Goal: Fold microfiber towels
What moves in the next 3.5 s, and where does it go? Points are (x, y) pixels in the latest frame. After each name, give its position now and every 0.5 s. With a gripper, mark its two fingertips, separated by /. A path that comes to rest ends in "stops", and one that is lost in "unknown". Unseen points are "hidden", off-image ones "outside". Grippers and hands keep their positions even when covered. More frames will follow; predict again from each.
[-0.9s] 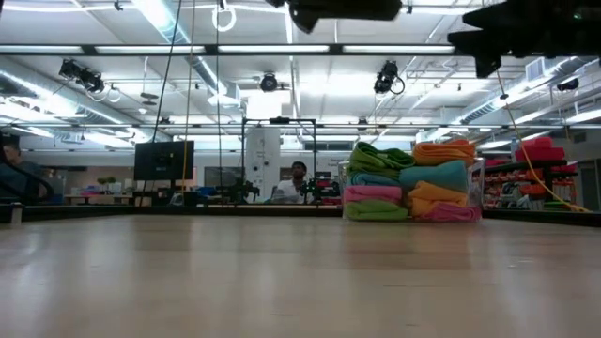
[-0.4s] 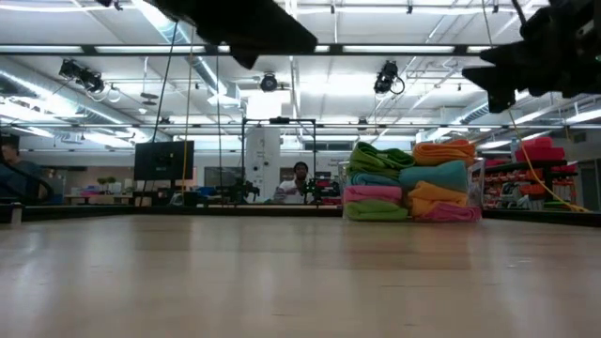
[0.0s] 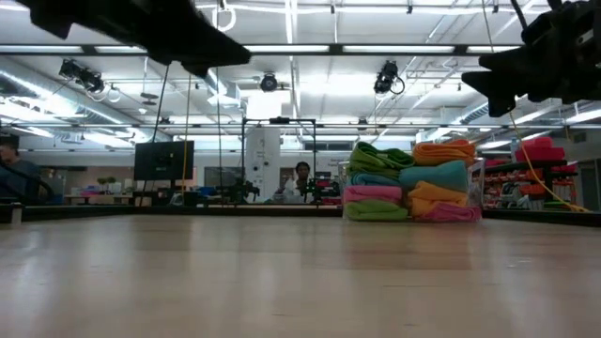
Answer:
robot's left gripper: (254, 57)/(253, 56) (184, 41)/(184, 40) (147, 15)/(142, 9) (138, 76)/(133, 70) (123, 62)/(114, 56) stops
robot's right gripper: (478, 65)/(461, 80) (466, 72)/(455, 90) stops

